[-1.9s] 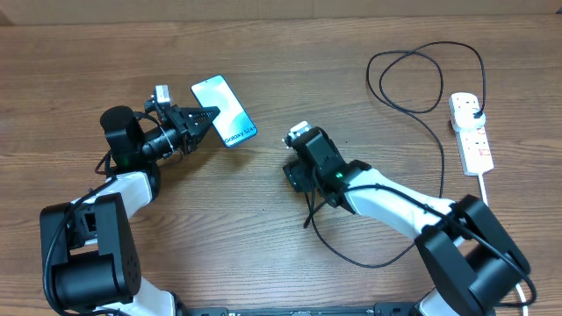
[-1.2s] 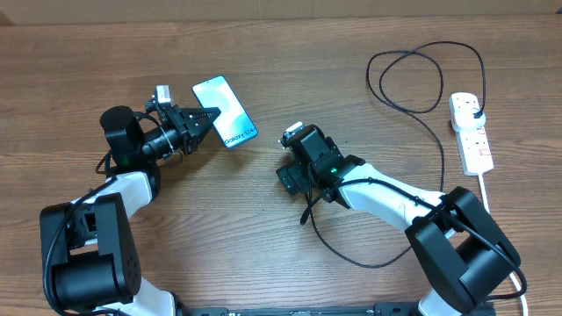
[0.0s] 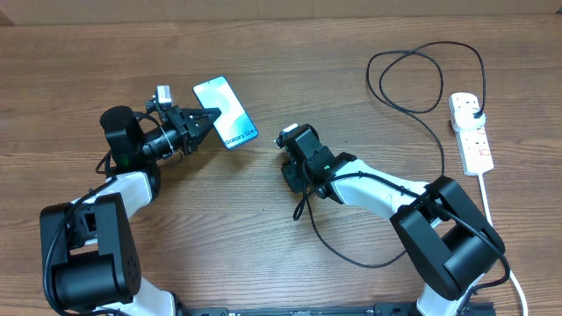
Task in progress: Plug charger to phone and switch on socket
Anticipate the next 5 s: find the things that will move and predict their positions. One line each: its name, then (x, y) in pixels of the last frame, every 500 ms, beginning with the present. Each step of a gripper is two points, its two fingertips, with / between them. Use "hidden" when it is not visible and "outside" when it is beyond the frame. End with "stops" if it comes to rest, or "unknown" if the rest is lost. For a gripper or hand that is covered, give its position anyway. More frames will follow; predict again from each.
Galaxy smartphone with blue screen: (226, 112) (226, 113) (227, 113) (242, 114) (250, 111) (259, 114) (267, 119) stops
robot's left gripper: (218, 112)/(218, 112) (218, 112)/(218, 112) (220, 113)/(220, 112) (249, 120)/(249, 120) (248, 114)/(248, 114) (252, 114)/(252, 114) (263, 121)/(263, 120) stops
robot's right gripper: (291, 170)/(301, 164) (295, 168)/(295, 168) (311, 164)/(311, 164) (290, 173)/(290, 173) (285, 175)/(285, 175) (282, 174)/(282, 174) (279, 172)/(279, 172) (285, 165)/(285, 165) (285, 164)/(285, 164) stops

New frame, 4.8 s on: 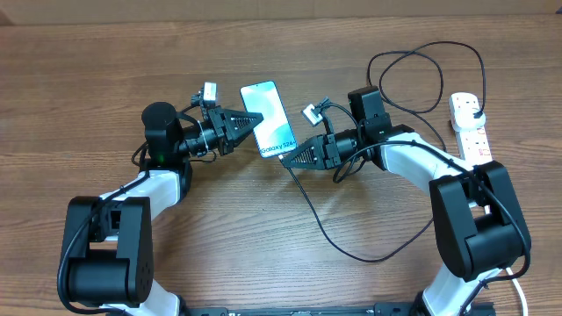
Galaxy smartphone with blue screen: (268, 118) (267, 118) (267, 117) (266, 116) (268, 114) (266, 111) (262, 106) (259, 103) stops
robot's left gripper: (262, 119)/(262, 119) (261, 117)/(261, 117) (260, 116)/(261, 116) (260, 116)/(260, 116) (262, 115)/(262, 114) (261, 111)/(261, 111) (259, 105)/(259, 105) (252, 103)/(252, 103) stops
robot's right gripper: (285, 162)/(285, 162) (284, 159)/(284, 159) (284, 158)/(284, 158) (287, 155)/(287, 155) (289, 152)/(289, 152) (286, 149)/(286, 149) (286, 147)/(286, 147) (284, 141)/(284, 141) stops

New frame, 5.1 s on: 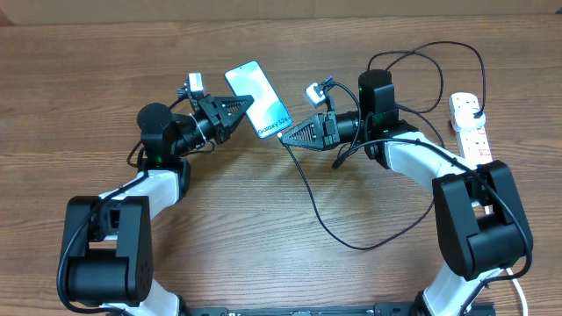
Galaxy smartphone with blue screen: (258, 99) (258, 100) (258, 100) (259, 100) (259, 101) (260, 102) (259, 100) (255, 103) (254, 108) (245, 110) (228, 107)
robot's left gripper: (252, 101)/(253, 100) (252, 102)/(252, 101) (252, 101)/(252, 101) (254, 101)/(254, 101) (254, 102)/(254, 102) (254, 103)/(254, 103) (254, 102)/(254, 101) (246, 101)/(246, 101) (247, 110)/(247, 110) (239, 110)/(239, 110) (219, 107)/(219, 106)
robot's right gripper: (284, 139)/(284, 139) (283, 138)/(283, 138) (283, 138)/(283, 138) (283, 137)/(283, 137) (283, 137)/(283, 137) (283, 136)/(283, 136) (283, 135)/(283, 135) (285, 140)/(285, 140) (299, 162)/(313, 167) (306, 151)/(329, 149) (289, 169)/(311, 153)

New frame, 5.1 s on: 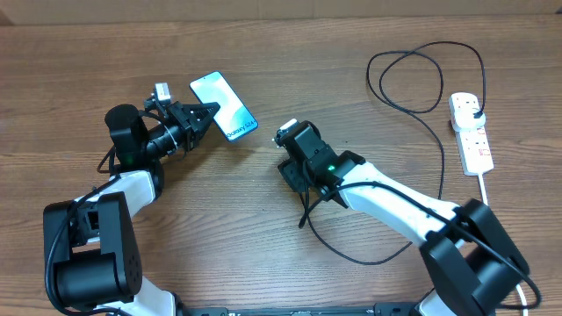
Galaxy smartphone with blue screen: (224, 106) (224, 106) (224, 106) (224, 106) (224, 106) (234, 106) (254, 96) (254, 95) (260, 97) stops
robot's left gripper: (217, 106)/(217, 106) (217, 106)/(217, 106) (217, 106)/(217, 106) (217, 106)/(217, 106) (217, 106)/(217, 106) (226, 107)/(226, 107) (247, 97)/(247, 97) (247, 96)/(247, 96) (253, 99)/(253, 98) stops
robot's right gripper: (289, 169)/(310, 154) (282, 169)/(299, 157) (283, 173)/(300, 161) (293, 164)/(305, 157) (300, 170)/(300, 170) (288, 150)/(288, 150) (283, 150)/(283, 150) (285, 143)/(285, 143) stops

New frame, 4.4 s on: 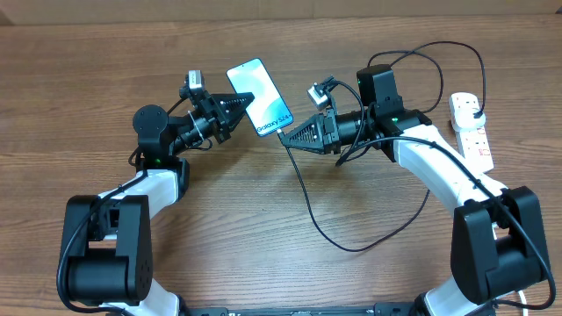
Galaxy smartphone with blue screen: (260, 97) (260, 97) (261, 97) (261, 97) (261, 97) (260, 96) (260, 95) (259, 91) (268, 108) (274, 122) (280, 131)
robot's left gripper: (253, 99)/(253, 98) (253, 99)/(253, 98) (254, 99)/(254, 98) (255, 99)/(255, 98) (256, 99)/(256, 98) (256, 99)/(256, 99) (256, 98)/(256, 98) (256, 95)/(256, 95) (261, 104)/(261, 103) (264, 129)/(264, 128) (282, 152)/(282, 152)
robot's right gripper: (285, 142)/(285, 142) (285, 142)/(285, 142) (285, 142)/(285, 142) (285, 143)/(285, 143) (285, 143)/(285, 143) (285, 141)/(285, 141) (284, 140)/(284, 140) (283, 135)/(283, 135) (283, 136)/(286, 138) (320, 135)/(336, 135) (327, 138)/(346, 136)

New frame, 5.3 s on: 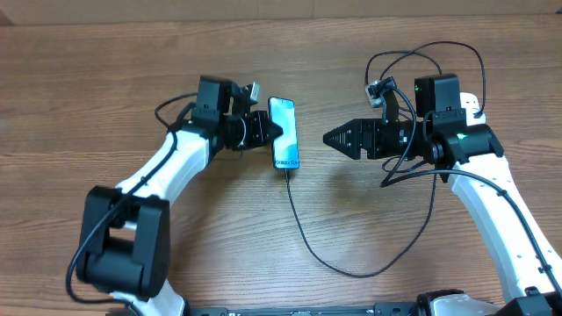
Galaxy smartphone with blue screen: (284, 133) (283, 143) (282, 150) stops
robot's left gripper: (278, 131)/(278, 131) (278, 137)/(278, 137) (255, 149)/(277, 141) (240, 152)/(273, 140) (269, 111)/(307, 117) (276, 122)/(315, 132) (276, 121)/(315, 131) (278, 115)/(316, 126) stops
robot's right gripper: (327, 139)/(346, 137) (329, 143)/(350, 141) (329, 144)/(351, 142) (387, 116)/(413, 121) (475, 101)/(475, 101) (485, 101)/(485, 101) (481, 103)/(481, 103) (534, 96)/(534, 96) (506, 124)/(506, 124) (485, 129)/(485, 129) (482, 131)/(482, 131)

